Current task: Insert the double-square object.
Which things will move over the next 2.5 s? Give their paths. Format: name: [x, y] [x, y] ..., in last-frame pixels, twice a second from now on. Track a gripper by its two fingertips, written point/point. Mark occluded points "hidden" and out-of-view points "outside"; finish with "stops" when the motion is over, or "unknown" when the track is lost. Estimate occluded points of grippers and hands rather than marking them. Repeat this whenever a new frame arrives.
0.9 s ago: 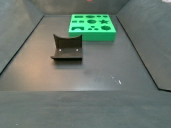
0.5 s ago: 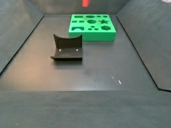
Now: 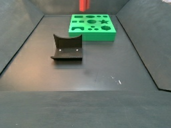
red double-square peg: [84, 5] [81, 6] [78, 8] [77, 9] [78, 10] [76, 12]
robot gripper: outside outside outside outside [74, 2]/[79, 1] [73, 8]/[78, 6]

